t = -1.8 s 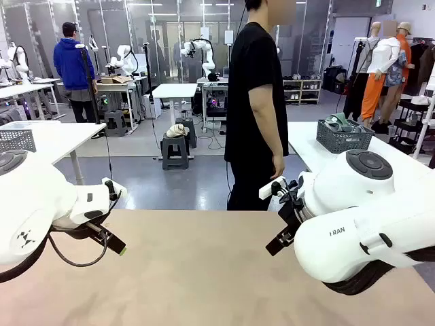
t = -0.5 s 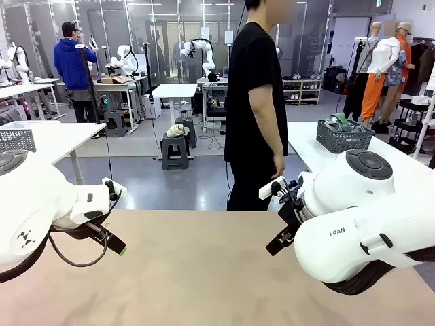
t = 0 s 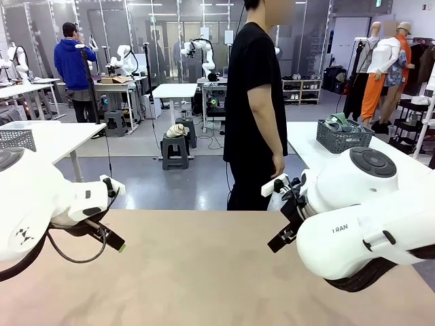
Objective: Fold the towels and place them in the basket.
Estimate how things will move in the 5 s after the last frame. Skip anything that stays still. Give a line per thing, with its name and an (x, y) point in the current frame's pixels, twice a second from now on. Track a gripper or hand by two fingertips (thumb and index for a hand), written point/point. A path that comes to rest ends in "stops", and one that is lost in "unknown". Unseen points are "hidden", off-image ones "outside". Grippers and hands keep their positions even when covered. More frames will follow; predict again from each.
dark gray plastic basket: (345, 137) (345, 137) (345, 137) (345, 137) (345, 137) (345, 137) (343, 136) (334, 136) (317, 130) (326, 103) (335, 93)
green towel with white tag: (340, 126) (340, 126) (340, 126) (340, 126) (340, 126) (340, 126) (338, 126) (332, 124) (313, 118) (317, 94) (324, 88)
blue-gray towel: (341, 130) (341, 130) (341, 130) (341, 130) (341, 130) (341, 130) (340, 129) (333, 128) (315, 122) (319, 99) (322, 94)
light gray towel: (347, 137) (347, 137) (347, 137) (347, 137) (347, 137) (347, 137) (346, 137) (337, 136) (318, 130) (323, 106) (329, 98)
hand on the left: (281, 174)/(271, 178) (280, 174)/(270, 178) (280, 174)/(270, 178) (280, 174)/(270, 178) (285, 170)/(275, 174) (296, 158)/(287, 163) (309, 145)/(302, 152) (328, 132)/(327, 142) (324, 124)/(324, 134) (333, 101)/(334, 109) (340, 91)/(341, 98)
hand on the right: outside outside outside outside outside outside outside (317, 112)/(324, 114) (302, 108)/(308, 110) (305, 89)/(312, 88) (314, 84)/(321, 82)
robot's left gripper: (122, 250)/(100, 235) (96, 208)/(75, 197) (42, 150)/(26, 138) (2, 99)/outside outside outside outside outside outside outside outside
robot's right gripper: (296, 232)/(273, 248) (327, 198)/(303, 212) (387, 134)/(363, 149) (413, 82)/(389, 101) outside/(414, 80) outside outside outside outside stops

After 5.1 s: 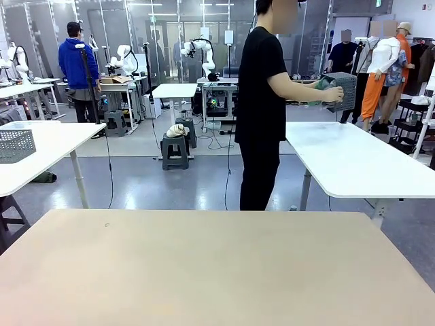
dark gray plastic basket: (337, 92) (341, 87) (343, 84) (323, 103) (306, 122) (304, 136) (340, 147) (398, 161) (406, 164) stops
green towel with white tag: (325, 88) (325, 92) (301, 122) stops
blue-gray towel: (322, 94) (323, 102) (309, 130) stops
light gray towel: (330, 97) (330, 101) (324, 124) stops
hand on the left: (341, 90)/(343, 97) (345, 83)/(349, 88) (345, 80)/(349, 86) (323, 96)/(329, 103) (302, 113)/(309, 121) (291, 131)/(299, 138) (305, 142)/(312, 150) (280, 170)/(275, 177) (265, 175)/(260, 182) (284, 177)/(277, 185) (303, 179)/(294, 187)
hand on the right: (315, 84)/(322, 81) (319, 82)/(326, 79) (320, 81)/(326, 77) (311, 94)/(317, 92) (302, 108)/(308, 106) (301, 122)/(306, 119) (327, 130)/(333, 128) (375, 143)/(383, 138) (372, 143)/(384, 139) (341, 138)/(351, 136) (311, 134)/(318, 132)

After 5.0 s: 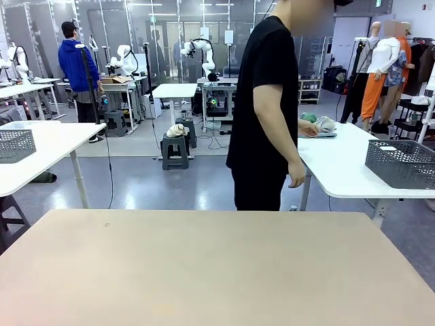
green towel with white tag: (300, 124) (299, 123) (299, 123) (299, 123) (315, 78) (265, 124) (223, 168) (221, 184) (208, 184) (196, 220) (191, 278)
hand on the left: (303, 179)/(294, 187) (300, 158)/(293, 165) (300, 135)/(295, 143) (295, 132)/(289, 139) (298, 123)/(293, 131) (270, 123)/(265, 133) (216, 144)/(213, 152) (195, 154)/(196, 161) (163, 139)/(164, 148) (145, 164)/(143, 175) (150, 224)/(148, 234)
hand on the right: (311, 134)/(318, 132) (296, 117)/(302, 116) (288, 114)/(294, 115) (287, 118)/(293, 118) (299, 70)/(303, 63) (276, 96)/(279, 98) (242, 135)/(242, 142) (245, 156)/(247, 161) (253, 143)/(252, 148) (256, 168)/(257, 175) (251, 229)/(258, 236)

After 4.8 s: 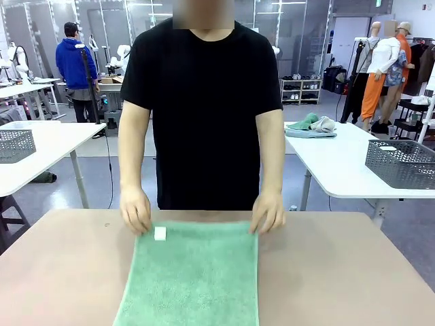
hand on the left: (148, 221)/(146, 232) (154, 228)/(150, 237) (172, 220)/(168, 230) (199, 203)/(195, 213) (226, 185)/(222, 196) (261, 180)/(257, 190) (281, 193)/(272, 200) (288, 198)/(279, 204) (294, 195)/(287, 202) outside outside
hand on the right: (253, 225)/(260, 233) (249, 235)/(256, 241) (255, 228)/(262, 234) (267, 210)/(274, 215) (280, 192)/(286, 197) (290, 177)/(295, 181) (297, 159)/(301, 163) outside outside outside outside
robot's left gripper: outside outside outside outside outside outside (5, 73)/(11, 56) (78, 162)/(88, 133) (72, 240)/(86, 208) (68, 258)/(84, 226) (70, 257)/(86, 225)
robot's right gripper: outside outside outside outside outside outside (413, 44)/(421, 65) (306, 130)/(314, 156) (282, 211)/(289, 241) (278, 220)/(284, 254) (279, 220)/(284, 255)

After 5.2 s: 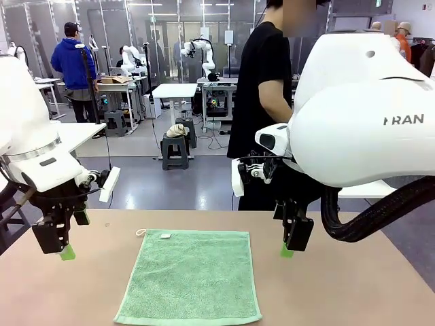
blue-gray towel: hidden hidden hidden (299, 141) (311, 135) (355, 119) (326, 149) stops
hand on the left: outside outside (317, 123)/(313, 131) (315, 125)/(309, 132) (334, 117)/(327, 125) (354, 110)/(350, 119) (315, 152)/(312, 160) (333, 141)/(330, 148) (337, 144)/(334, 151) (341, 146)/(338, 154) (345, 148)/(341, 156)
hand on the right: outside outside (301, 107)/(307, 109) outside (313, 101)/(319, 102) (326, 95)/(332, 98) outside (311, 120)/(315, 124) outside outside outside
robot's left gripper: (70, 257)/(86, 225) (85, 265)/(100, 233) (106, 298)/(119, 264) (119, 314)/(131, 280) (119, 317)/(130, 283) (119, 318)/(131, 283) (116, 322)/(128, 288) outside/(126, 297) outside/(126, 306) outside/(128, 308) outside/(127, 312)
robot's right gripper: (279, 221)/(284, 256) (271, 226)/(274, 261) (257, 257)/(256, 293) (256, 279)/(255, 317) (253, 287)/(252, 325) (253, 288)/(252, 325) (251, 299)/outside (251, 305)/outside (253, 305)/outside (253, 309)/outside (253, 318)/outside

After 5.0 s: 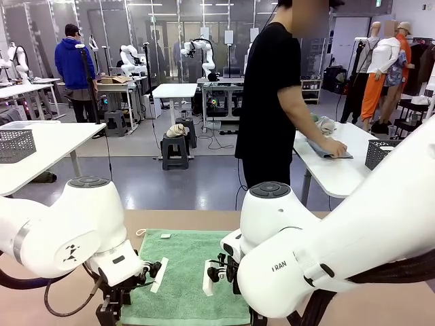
green towel with white tag: (191, 276) (191, 277) (190, 277) (190, 278) (190, 278) (190, 272) (190, 268) (191, 265) (191, 259) (192, 255) (192, 254)
blue-gray towel: (328, 148) (326, 144) (325, 140) (326, 139) (329, 143) (328, 148) (328, 149) (322, 149) hidden hidden (357, 173)
hand on the left: (345, 148)/(341, 156) (332, 144)/(328, 152) (320, 140)/(316, 147) (312, 139)/(307, 146) (311, 143)/(305, 151) (309, 145)/(303, 153) (308, 143)/(302, 151) (330, 147)/(325, 156) outside outside (367, 170)/(374, 178)
hand on the right: outside outside outside (316, 126)/(328, 125) (329, 134)/(341, 134) (331, 146)/(342, 147) (330, 147)/(342, 150) outside outside outside outside
robot's left gripper: outside/(127, 312) (125, 321)/(126, 317) (126, 318)/(126, 317) (126, 317)/(126, 316) (126, 315)/(126, 314) (122, 301)/(123, 300) (122, 296)/(122, 294) (134, 266)/(135, 265) (142, 245)/(142, 244) (146, 238)/(146, 237) (146, 239)/(146, 234)
robot's right gripper: (253, 318)/outside (251, 320)/(251, 324) (251, 321)/(251, 322) (251, 321)/(251, 322) (251, 321)/(251, 322) (256, 308)/(256, 309) (254, 291)/(254, 292) (250, 269)/(250, 270) (244, 246)/(244, 247) (242, 238)/(242, 238) (241, 234)/(241, 239)

